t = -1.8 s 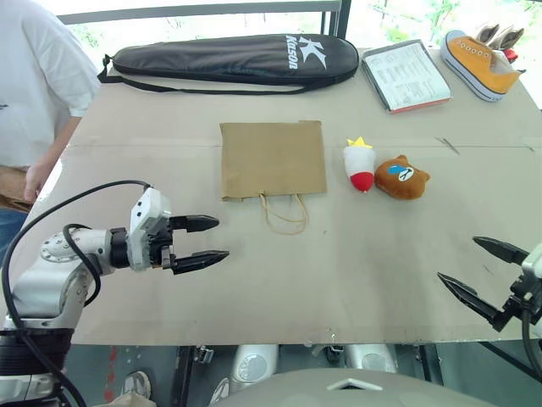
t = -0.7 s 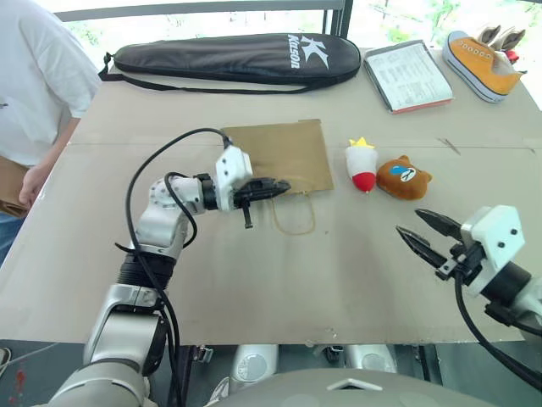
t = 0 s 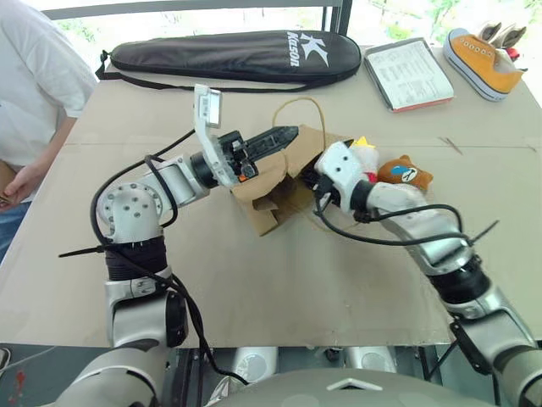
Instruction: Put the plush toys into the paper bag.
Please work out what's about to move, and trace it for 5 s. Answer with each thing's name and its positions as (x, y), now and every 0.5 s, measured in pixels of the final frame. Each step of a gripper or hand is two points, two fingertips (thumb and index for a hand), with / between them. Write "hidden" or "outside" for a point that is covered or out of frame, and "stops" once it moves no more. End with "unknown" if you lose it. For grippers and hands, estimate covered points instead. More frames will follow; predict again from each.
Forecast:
brown paper bag with handles: (285, 176) (270, 181) (263, 183) (261, 183) (260, 182) (261, 182) (262, 182) (263, 182) (258, 178) (241, 171) (242, 168)
white and red plush with yellow star: (362, 165) (362, 165) (362, 165) (362, 165) (361, 164) (360, 163) (359, 163) (358, 163) (365, 128) (312, 137) (295, 141)
left gripper: (298, 129)/(299, 131) (288, 113)/(289, 116) (273, 108)/(274, 111) (268, 117)/(269, 121) (267, 121)/(268, 125) (264, 121)/(265, 125) (263, 121)/(264, 124) (263, 120)/(264, 123) (258, 114)/(259, 118) (251, 92)/(253, 95) (250, 87)/(252, 90)
right gripper: (296, 171)/(292, 176) (281, 177)/(277, 185) (277, 179)/(273, 188) (307, 166)/(290, 193) (355, 149)/(329, 179) (362, 152)/(349, 173) (361, 152)/(353, 166) (356, 151)/(349, 159) (370, 116)/(362, 120) (318, 125)/(310, 129) (301, 130)/(292, 135)
human hand: (4, 193)/(5, 205) (1, 190)/(4, 210) (0, 189)/(2, 206) (0, 182)/(0, 196) (0, 174)/(0, 188) outside outside outside (0, 153)/(0, 169) stops

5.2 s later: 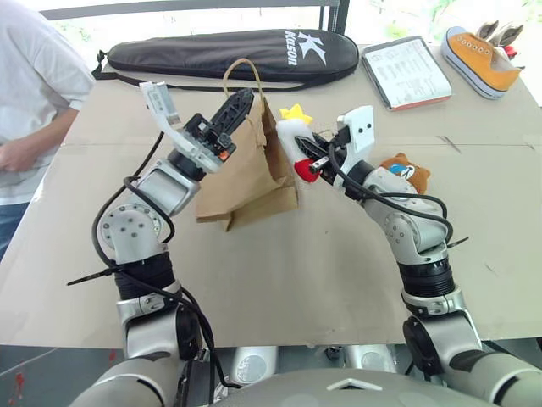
brown paper bag with handles: (246, 169) (257, 187) (257, 187) (273, 184) (285, 186) (290, 189) (298, 190) (266, 201) (266, 201) (270, 201) (273, 196)
white and red plush with yellow star: (298, 142) hidden (276, 188) (286, 176) hidden hidden hidden hidden hidden hidden hidden
brown bear plush: (401, 176) (401, 176) (401, 176) (404, 175) (403, 166) (399, 130) (333, 159) hidden (300, 183) stops
left gripper: (251, 89)/(253, 92) (276, 104)/(278, 108) (270, 108)/(272, 111) (290, 108)/(292, 112) (311, 102)/(313, 105) (319, 106)/(321, 110) (332, 108)/(334, 111) (326, 125)/(328, 129) (318, 124)/(320, 127) (313, 122)/(314, 126) (304, 111)/(306, 114)
right gripper: (303, 131)/(295, 137) (268, 170)/(261, 178) (311, 152)/(291, 181) (393, 130)/(361, 159) (403, 158)/(390, 171) (406, 143)/(403, 150) (328, 163)/(325, 171) (293, 171)/(291, 199) (342, 172)/(325, 198) (361, 175)/(343, 185) (348, 142)/(344, 146)
human hand: (0, 154)/(0, 169) (0, 149)/(0, 165) (0, 146)/(0, 163) (0, 142)/(0, 158) (0, 148)/(0, 165) (0, 147)/(0, 165) (0, 145)/(0, 162) (0, 154)/(0, 173) (8, 188)/(8, 204) (4, 210)/(6, 229) (3, 207)/(12, 233)

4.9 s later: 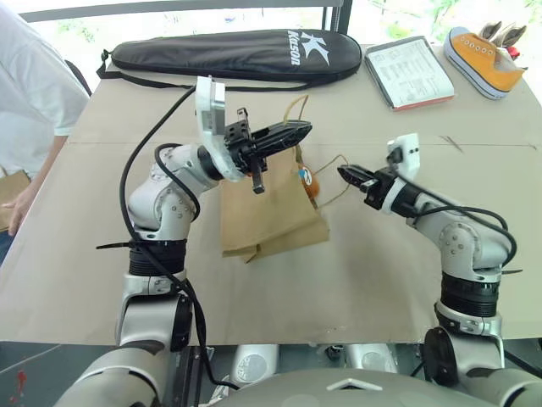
brown paper bag with handles: (271, 203) (279, 168) (271, 178) (269, 176) (261, 176) (302, 142) (301, 144) (301, 145) (301, 145) (295, 142) (300, 140)
brown bear plush: (301, 183) hidden (290, 159) (285, 153) (270, 151) (327, 126) (322, 133) (318, 139) (317, 141) hidden hidden
left gripper: (310, 124)/(312, 127) (280, 58)/(282, 61) (275, 98)/(277, 101) (244, 132)/(246, 136) (231, 126)/(233, 130) (246, 37)/(249, 42) (247, 61)/(252, 72) (249, 84)/(255, 102) (244, 136)/(248, 157) (250, 157)/(262, 183) (263, 158)/(278, 181)
right gripper: (340, 166)/(337, 170) (376, 47)/(372, 52) (379, 158)/(351, 160) (321, 145)/(313, 148) (301, 125)/(297, 128) (318, 40)/(314, 45) (343, 81)/(327, 102) (368, 122)/(339, 159) (348, 174)/(337, 194) (308, 170)/(304, 179) (303, 168)/(298, 177)
human hand: (3, 205)/(10, 234) (3, 215)/(19, 229) (0, 193)/(11, 235) (0, 178)/(2, 199) outside outside outside outside (0, 163)/(0, 186) (0, 164)/(0, 187) (0, 158)/(1, 183)

